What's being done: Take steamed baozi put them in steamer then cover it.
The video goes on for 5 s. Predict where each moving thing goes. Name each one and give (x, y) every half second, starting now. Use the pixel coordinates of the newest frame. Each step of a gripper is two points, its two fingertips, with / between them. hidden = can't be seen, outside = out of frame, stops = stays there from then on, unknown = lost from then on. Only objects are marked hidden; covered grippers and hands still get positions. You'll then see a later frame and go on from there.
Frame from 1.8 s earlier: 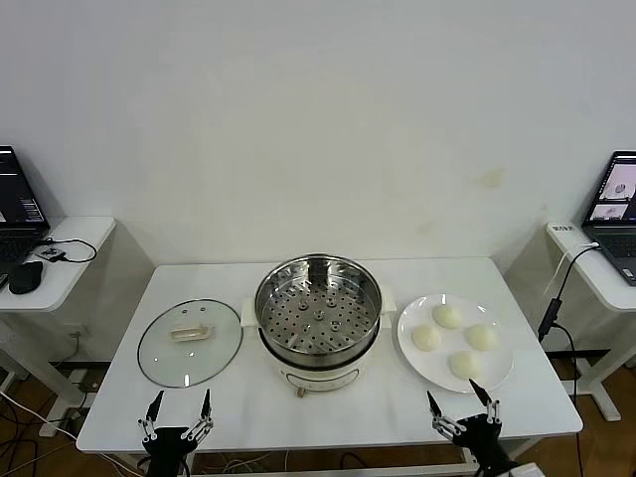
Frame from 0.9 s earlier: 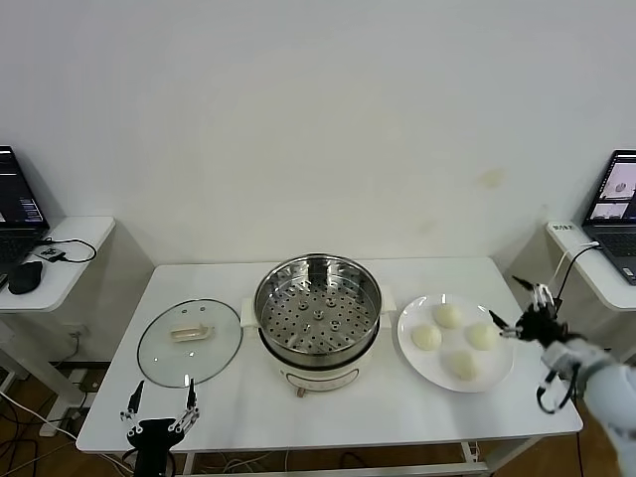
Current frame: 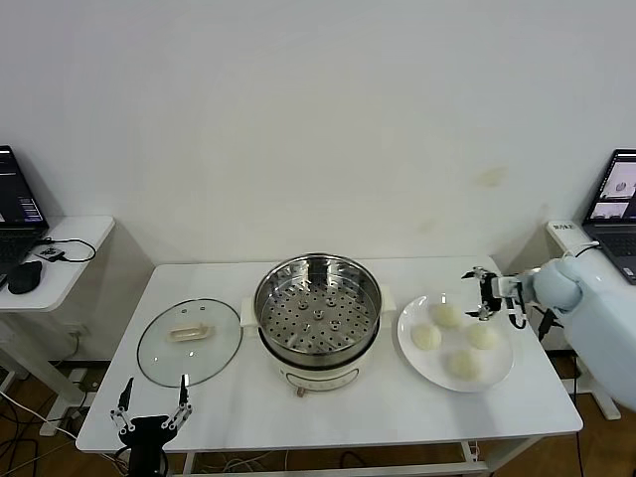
white baozi: (447, 316) (447, 316) (447, 316) (446, 314) (448, 312) (426, 278) (398, 236) (344, 254) (321, 277) (317, 280) (315, 281)
robot's left gripper: (131, 380)/(181, 377) (124, 379)/(174, 376) (119, 378)/(170, 374) (116, 377)/(167, 373) (117, 378)/(168, 374) (122, 376)/(173, 373) (119, 372)/(169, 368) (114, 370)/(164, 365) (110, 372)/(161, 366) stops
robot's right gripper: (457, 286)/(462, 319) (453, 297)/(461, 328) (449, 299)/(457, 329) (444, 304)/(450, 328) (449, 301)/(454, 321) (449, 255)/(454, 278) (383, 217)/(391, 242) (325, 253)/(341, 274) (311, 274)/(331, 288) (309, 274)/(330, 285) (306, 265)/(336, 282)

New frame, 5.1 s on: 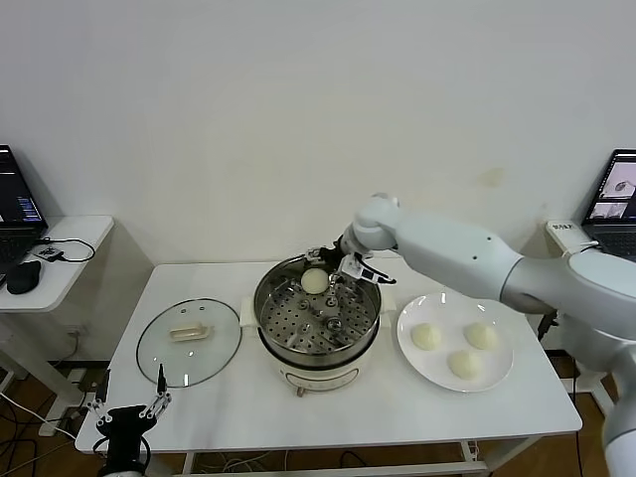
white baozi: (426, 337) (426, 337) (426, 337) (426, 337) (426, 337) (426, 336) (426, 335) (426, 334) (434, 312) (415, 276) (356, 273)
robot's left gripper: (109, 371)/(160, 366) (113, 366)/(164, 362) (119, 363)/(169, 360) (114, 365)/(164, 361) (110, 366)/(161, 363) (109, 368)/(160, 364) (110, 368)/(161, 364) (109, 368)/(160, 364) (113, 366)/(164, 362) (116, 362)/(167, 359) (106, 361)/(158, 358)
robot's right gripper: (309, 260)/(338, 279) (363, 240)/(383, 274) (440, 276)/(449, 314) (457, 311)/(466, 347) (436, 319)/(444, 352) (427, 320)/(434, 351) (426, 325)/(432, 350) (429, 323)/(434, 345) (441, 295)/(446, 318) (407, 258)/(412, 284) (339, 267)/(343, 293)

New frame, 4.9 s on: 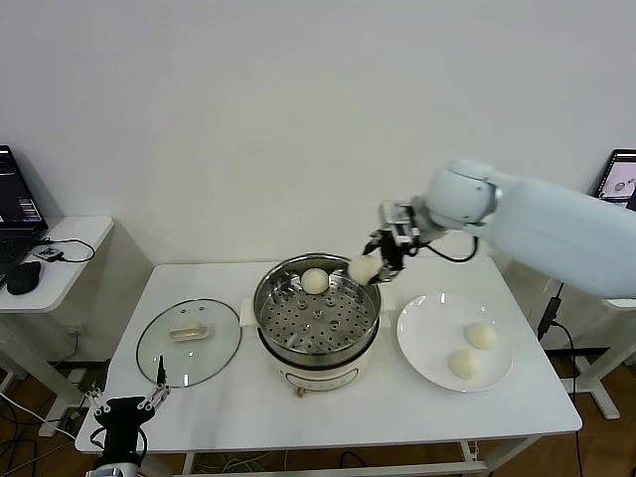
white baozi: (364, 269) (327, 286) (291, 303) (284, 308) stops
robot's right gripper: (351, 263)/(355, 289) (305, 285)/(308, 310) (293, 292)/(295, 317) (293, 288)/(296, 323) (334, 266)/(345, 303) (411, 272)/(423, 310) (459, 309)/(470, 347) (469, 334)/(480, 370) (467, 344)/(477, 379) (463, 350)/(472, 377) (469, 353)/(476, 375)

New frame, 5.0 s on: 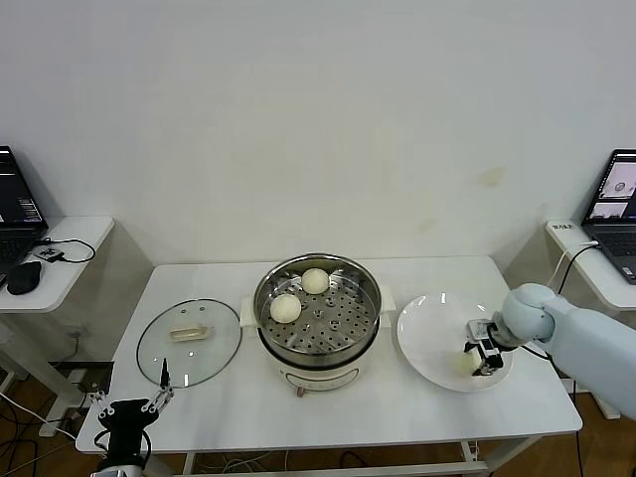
white baozi: (467, 362) (473, 338) (424, 272) (360, 279) (324, 316) (315, 332) stops
robot's left gripper: (113, 364)/(164, 360) (113, 359)/(164, 356) (106, 357)/(158, 354) (97, 359)/(150, 354) (92, 360)/(145, 354) (93, 359)/(146, 353) (97, 357)/(149, 351) (100, 351)/(153, 347) (109, 350)/(160, 347) (102, 353)/(154, 350) (94, 354)/(147, 350)
robot's right gripper: (469, 353)/(476, 375) (469, 317)/(475, 339) (416, 250)/(423, 273) (345, 273)/(357, 295) (313, 315)/(330, 332) (306, 328)/(328, 342) (309, 299)/(340, 324) (378, 255)/(395, 291) (466, 288)/(473, 325) (492, 308)/(497, 343) (484, 317)/(488, 350)

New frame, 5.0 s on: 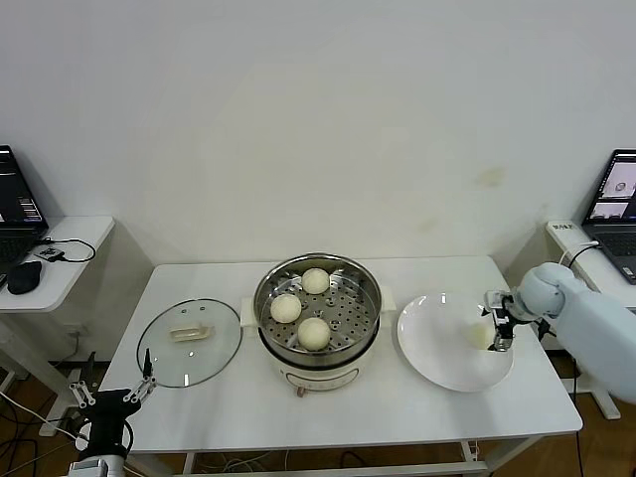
white baozi: (482, 336) (481, 335) (469, 309) (457, 284) (429, 273) (374, 285) (350, 293) (346, 299) stops
robot's right gripper: (484, 317)/(488, 350) (482, 324)/(485, 349) (483, 323)/(485, 343) (476, 288)/(480, 310) (416, 249)/(419, 274) (363, 269)/(365, 294) (351, 291)/(352, 314) (349, 288)/(350, 314) (351, 272)/(352, 307) (353, 259)/(342, 296) (387, 248)/(359, 277)

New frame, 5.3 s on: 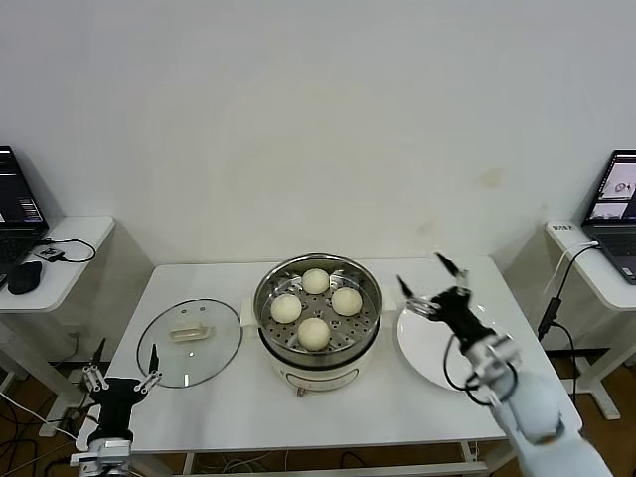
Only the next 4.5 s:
glass lid with cream handle: (190, 343) (190, 343) (190, 343) (190, 341) (190, 340) (182, 335) (169, 329) (157, 307) (179, 290) (238, 291)
robot's left gripper: (104, 341)/(153, 345) (150, 321)/(175, 343) (175, 315)/(187, 339) (178, 303)/(187, 327) (179, 293)/(187, 317) (185, 302)/(189, 314) (176, 303)/(176, 305) (134, 278)/(136, 281) (179, 250)/(181, 253) (243, 255)/(244, 257)
robot's right gripper: (440, 256)/(402, 275) (544, 304)/(494, 308) (579, 337)/(526, 334) (580, 351)/(526, 347) (576, 358)/(524, 354) (573, 361)/(521, 357) (571, 360)/(519, 357) (559, 358)/(509, 356) (551, 362)/(500, 362) (549, 369)/(499, 370)

